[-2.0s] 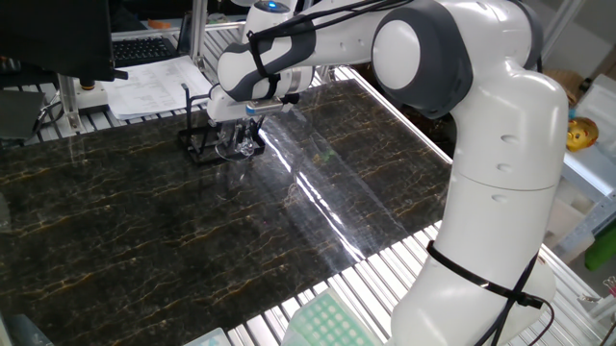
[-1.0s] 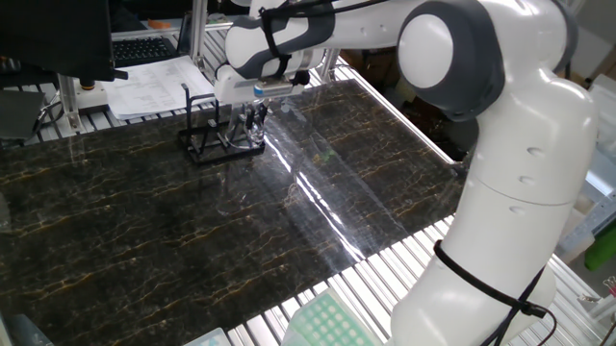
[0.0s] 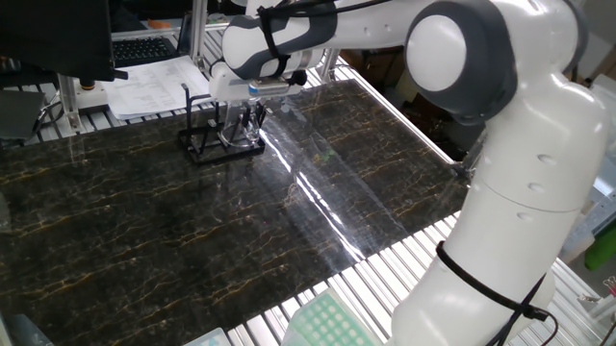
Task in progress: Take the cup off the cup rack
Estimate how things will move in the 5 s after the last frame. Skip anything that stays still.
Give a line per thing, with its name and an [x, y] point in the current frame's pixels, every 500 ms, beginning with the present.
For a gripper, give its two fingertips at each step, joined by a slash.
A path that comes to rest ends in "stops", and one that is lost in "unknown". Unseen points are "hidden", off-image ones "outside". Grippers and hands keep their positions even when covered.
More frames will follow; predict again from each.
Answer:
clear glass mug: [241, 128] [244, 116] [244, 114] [248, 116] [252, 118] [257, 119] [263, 125] [269, 132] [274, 143] [267, 150] [259, 158]
robot gripper: [244, 128]/[260, 126] [247, 118]/[262, 116] [248, 117]/[263, 115] [253, 119]/[267, 116] [257, 120]/[271, 117] [262, 121]/[275, 118] [268, 127]/[281, 124] [275, 134]/[288, 131] [280, 144]/[293, 140] [273, 151]/[285, 148] [264, 161]/[275, 158]

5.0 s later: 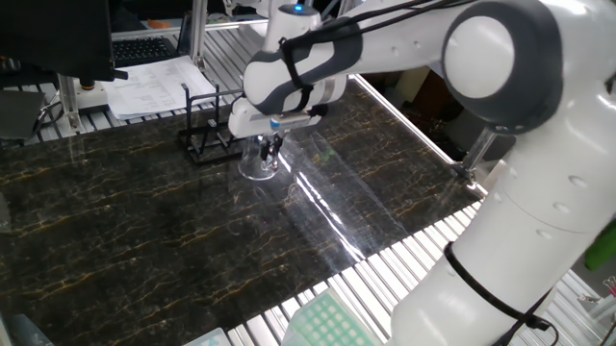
clear glass mug: [259, 158] [256, 163] [252, 169] stops
robot gripper: [264, 161]/[275, 158] [261, 166]/[273, 163] [258, 173]/[269, 169] [257, 175]/[268, 171] [256, 176]/[267, 172] [255, 177]/[267, 173] [256, 177]/[267, 173] [256, 178]/[267, 174] [255, 178]/[269, 174] [252, 178]/[271, 173] [244, 180]/[278, 172]

